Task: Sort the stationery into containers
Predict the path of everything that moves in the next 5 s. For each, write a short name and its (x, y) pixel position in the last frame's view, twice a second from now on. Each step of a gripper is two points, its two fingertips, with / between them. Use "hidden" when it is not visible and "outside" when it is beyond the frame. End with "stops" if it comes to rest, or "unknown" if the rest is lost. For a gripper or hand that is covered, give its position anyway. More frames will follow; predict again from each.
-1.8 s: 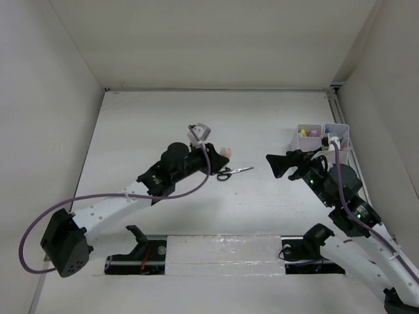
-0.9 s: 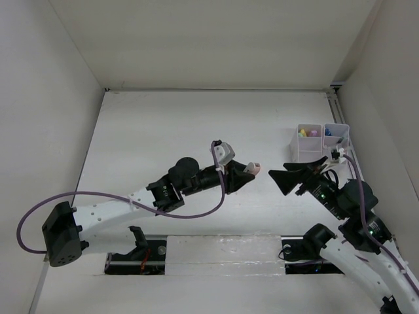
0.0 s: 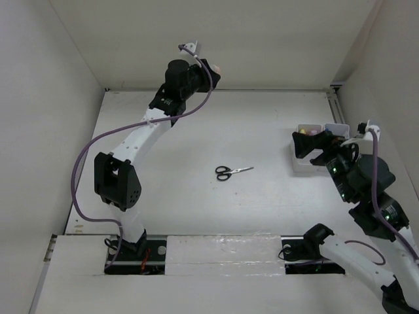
small pink and white stapler: (215, 71) (225, 84) (248, 117) (251, 133) (245, 130) hidden hidden (278, 135) hidden hidden (325, 148)
robot's left gripper: (215, 76)/(220, 76) (225, 87)/(229, 87) (246, 118)/(250, 119) (248, 131)/(252, 134) (245, 131)/(248, 134) (249, 130)/(253, 134) (248, 131)/(252, 134) (239, 129)/(258, 140) (211, 137)/(235, 140) (196, 145)/(221, 147) (178, 149)/(204, 147)
robot's right gripper: (294, 131)/(317, 135) (282, 116)/(305, 121) (278, 120)/(300, 123) (256, 123)/(270, 131) (244, 125)/(256, 131) (245, 123)/(254, 127) (243, 124)/(248, 126) (271, 125)/(277, 125) (317, 130)/(325, 131) (318, 134)/(326, 135) (326, 133)/(334, 136)

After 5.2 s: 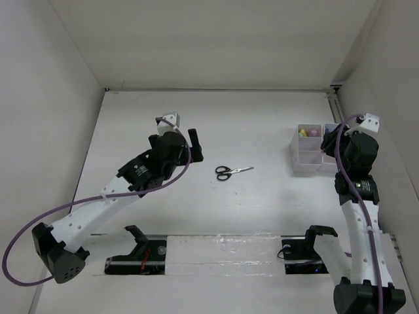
small pink and white stapler: (325, 148) (323, 153) (321, 155) (319, 156) (318, 155) (315, 152) (314, 147) hidden hidden hidden hidden
robot's left gripper: (174, 150)/(200, 147) (164, 146)/(191, 142) (163, 147)/(189, 143) (163, 148)/(189, 144) (163, 148)/(190, 144) (162, 148)/(189, 144) (164, 148)/(190, 145) (162, 147)/(189, 144) (163, 147)/(189, 144) (165, 147)/(191, 145) (168, 147)/(194, 147)
robot's right gripper: (327, 134)/(335, 136) (326, 140)/(334, 143) (323, 141)/(331, 145) (321, 143)/(328, 147) (318, 142)/(325, 145) (314, 139)/(321, 141) (313, 132)/(320, 134) (313, 135)/(319, 139) (317, 136)/(322, 142) stops

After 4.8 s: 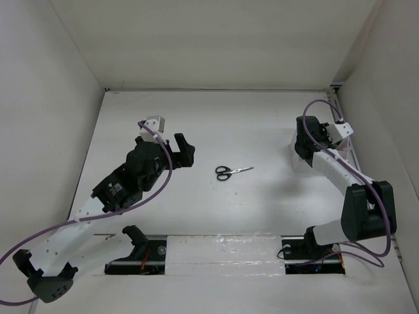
robot's left gripper: (167, 147)/(193, 147) (169, 146)/(194, 147) (169, 146)/(195, 147) (169, 146)/(195, 147) (168, 146)/(194, 146) (169, 146)/(194, 147) (170, 148)/(195, 149) (194, 153)/(218, 158) (206, 158)/(225, 167) (204, 157)/(221, 165) (205, 161)/(219, 168)
robot's right gripper: (320, 137)/(324, 143) (318, 136)/(322, 142) (318, 136)/(322, 142) (317, 134)/(321, 141) (317, 136)/(321, 142) (314, 134)/(321, 144) (304, 125)/(315, 139) (284, 124)/(305, 129) (272, 156)/(290, 149) (268, 162)/(286, 154) (266, 162)/(284, 153)

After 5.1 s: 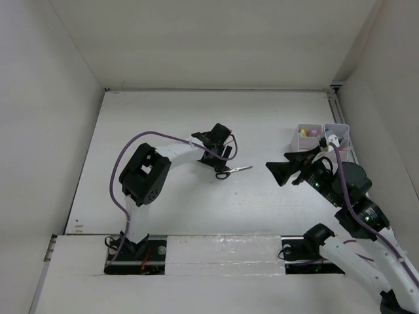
black-handled scissors: (232, 171) (235, 159) (238, 147) (247, 143) (255, 142) (259, 140) (289, 144) (312, 155) hidden hidden hidden
robot's left gripper: (205, 162)/(219, 168) (215, 167)/(216, 167) (217, 155)/(218, 156) (232, 140)/(233, 140) (236, 141)/(237, 142) (231, 140)/(242, 145) (194, 140)/(220, 143) (181, 151)/(206, 155) (183, 153)/(208, 159) stops
robot's right gripper: (266, 162)/(284, 153) (266, 162)/(284, 153) (270, 155)/(288, 150) (265, 149)/(278, 144) (259, 136)/(266, 134) (258, 133)/(258, 133) (301, 129)/(301, 129) (331, 146)/(331, 146) (334, 146)/(334, 146) (332, 145)/(332, 145) (328, 147)/(328, 147)

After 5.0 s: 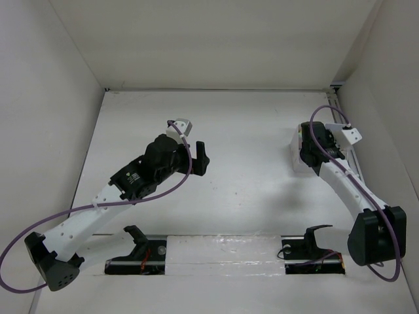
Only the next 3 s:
robot's left gripper: (184, 153)/(209, 159) (184, 153)/(209, 160) (184, 153)/(209, 160) (185, 153)/(209, 160) (176, 151)/(202, 154) (152, 148)/(179, 144) (130, 157)/(156, 147)
robot's right gripper: (328, 147)/(328, 147) (326, 147)/(326, 147) (325, 149)/(325, 149) (319, 142)/(330, 157) (306, 123)/(324, 141) (308, 131)/(330, 141) (312, 161)/(333, 160)

